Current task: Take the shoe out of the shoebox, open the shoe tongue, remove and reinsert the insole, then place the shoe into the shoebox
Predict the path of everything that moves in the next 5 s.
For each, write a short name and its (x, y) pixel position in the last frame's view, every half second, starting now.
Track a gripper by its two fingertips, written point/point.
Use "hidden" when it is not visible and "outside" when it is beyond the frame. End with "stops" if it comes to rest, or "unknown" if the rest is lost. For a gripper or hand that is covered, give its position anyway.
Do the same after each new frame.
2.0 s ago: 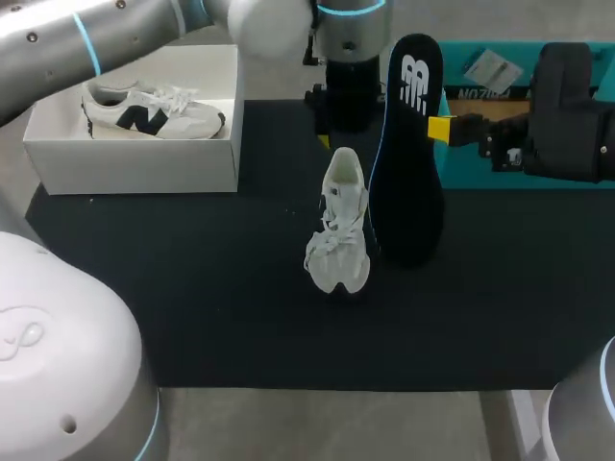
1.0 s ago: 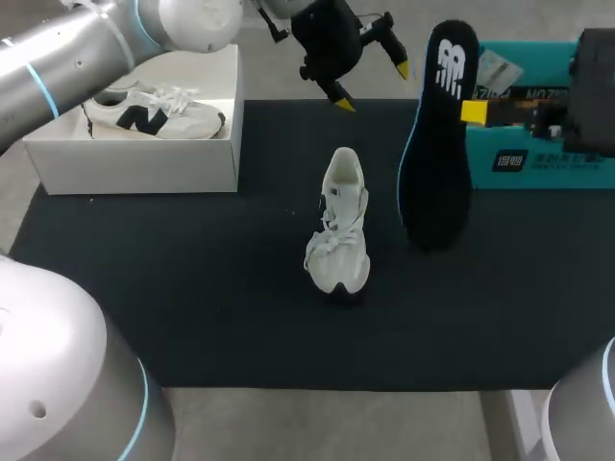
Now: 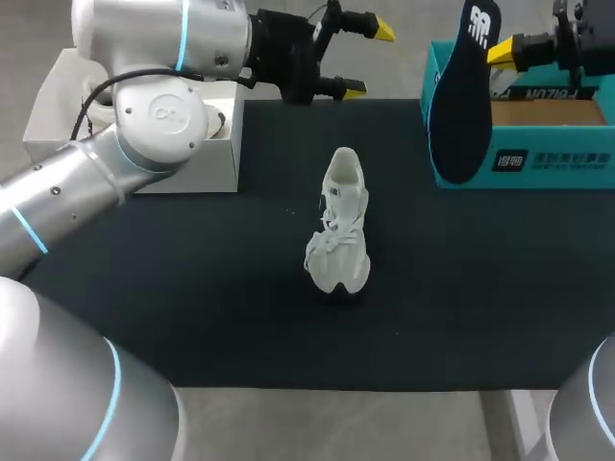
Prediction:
black and blue insole: (465, 94) (463, 85) (456, 78) (446, 75) (443, 70) (432, 65) (408, 61) (390, 56) (381, 52) (376, 49) (375, 52)
left gripper: (367, 94)/(395, 39) (388, 95)/(409, 41) (410, 98)/(427, 44) (425, 100)/(441, 56) (428, 98)/(439, 77) (420, 92)/(429, 81) (397, 86)/(405, 73) (378, 81)/(386, 68) (367, 76)/(375, 64) (363, 72)/(370, 61) (361, 76)/(369, 64)
right gripper: (487, 58)/(488, 65) (479, 47)/(481, 53) (466, 39)/(469, 44) (450, 36)/(454, 41) (444, 33)/(448, 38) (443, 26)/(450, 39) (449, 13)/(461, 47) (455, 18)/(467, 66) (464, 39)/(463, 91) (471, 40)/(460, 96) (468, 38)/(460, 96)

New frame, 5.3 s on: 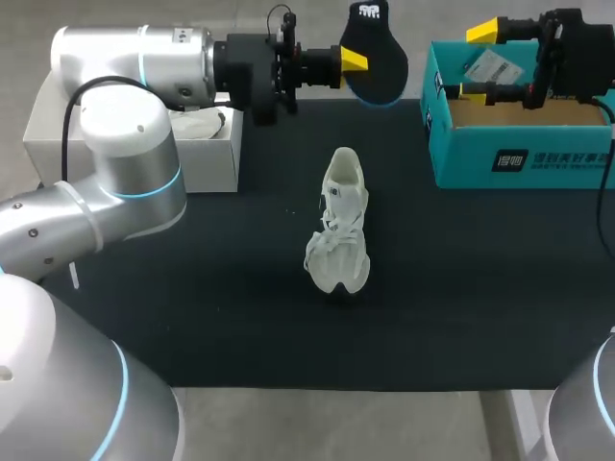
black and blue insole: (375, 54) (375, 57) (368, 70) (358, 81) (353, 82) (354, 85) (352, 86) (342, 82) (347, 52) (357, 33) (368, 57)
left gripper: (360, 78)/(368, 65) (358, 68)/(368, 56) (357, 55)/(364, 59) (352, 45)/(356, 61) (346, 42)/(352, 49) (345, 37)/(352, 38) (343, 44)/(350, 37) (334, 52)/(340, 39) (338, 48)/(338, 32) (344, 43)/(338, 29) (346, 38)/(350, 23)

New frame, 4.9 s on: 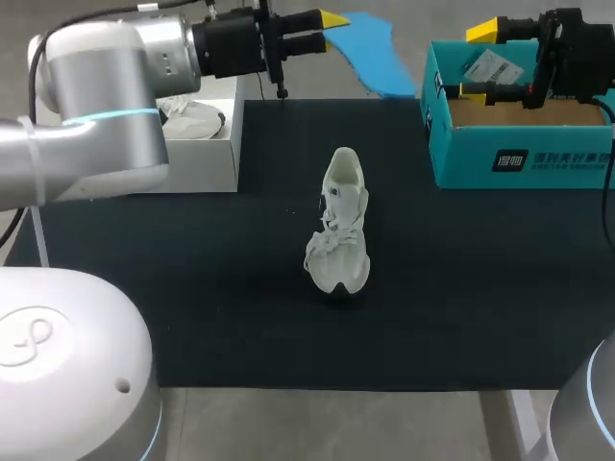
black and blue insole: (371, 55) (355, 66) (352, 67) (360, 75) (367, 80) (370, 80) (369, 83) stops
left gripper: (346, 37)/(350, 22) (345, 41)/(350, 26) (346, 38)/(352, 24) (351, 44)/(358, 32) (356, 49)/(363, 37) (358, 49)/(365, 37) stops
right gripper: (466, 37)/(459, 96) (466, 37)/(459, 96) (466, 37)/(459, 96) (448, 15)/(454, 74) (424, 0)/(453, 49) (401, 1)/(448, 35) (370, 4)/(428, 30) (339, 8)/(408, 25) (335, 5)/(407, 16) stops

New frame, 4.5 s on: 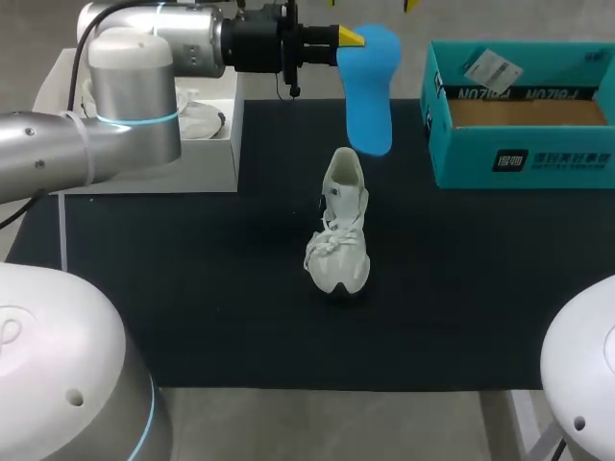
right gripper: (332, 6)/(406, 12) (333, 7)/(407, 14) (333, 8)/(407, 14) (333, 8)/(407, 14) (349, 9)/(420, 21) (371, 11)/(436, 32) (403, 16)/(450, 50) (434, 22)/(464, 68) (446, 31)/(456, 84) (452, 39)/(454, 95) (453, 38)/(455, 95)

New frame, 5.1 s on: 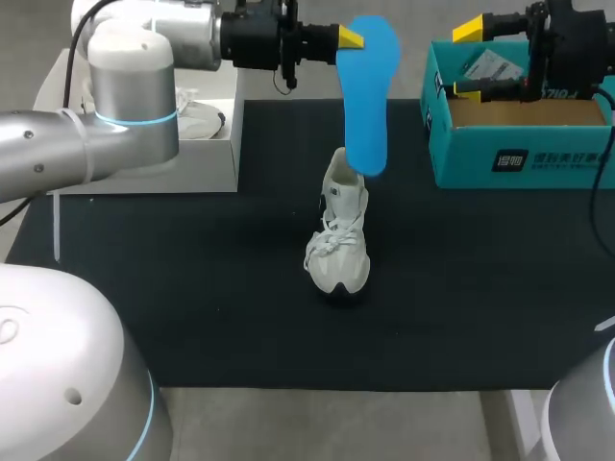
black and blue insole: (367, 91) (368, 89) (366, 84) (366, 75) (367, 60) (366, 44) (365, 28) (365, 15) (371, 18) (388, 35) (404, 39)
left gripper: (357, 52)/(364, 42) (354, 49)/(361, 42) (352, 45)/(359, 41) (352, 41)/(359, 42) (354, 35)/(359, 40) (356, 31)/(356, 39) (357, 27)/(352, 38) (359, 25)/(351, 38) (367, 33)/(358, 46) (384, 49)/(375, 61) (399, 52)/(390, 66)
right gripper: (453, 37)/(455, 94) (453, 37)/(455, 94) (453, 37)/(455, 94) (453, 37)/(455, 94) (453, 37)/(455, 94) (453, 37)/(455, 94) (453, 37)/(455, 94) (453, 37)/(455, 94) (453, 37)/(455, 93) (449, 33)/(451, 87) (432, 32)/(436, 73)

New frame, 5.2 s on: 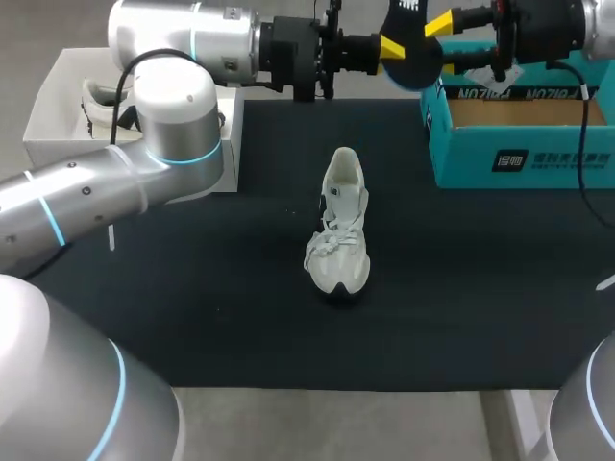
black and blue insole: (410, 40) (417, 42) (418, 38) (420, 34) (419, 27) (405, 8) (396, 0) stops
left gripper: (405, 54)/(396, 67) (409, 54)/(401, 67) (379, 49)/(366, 77) (349, 45)/(331, 87) (308, 45)/(285, 97) (229, 67)/(199, 116) (198, 78)/(165, 124) (200, 80)/(166, 125) (203, 82)/(170, 127) stops
right gripper: (425, 32)/(430, 67) (425, 41)/(430, 66) (425, 40)/(429, 60) (425, 39)/(428, 53) (423, 33)/(425, 43) (410, 9)/(412, 13) (402, 0)/(404, 0) stops

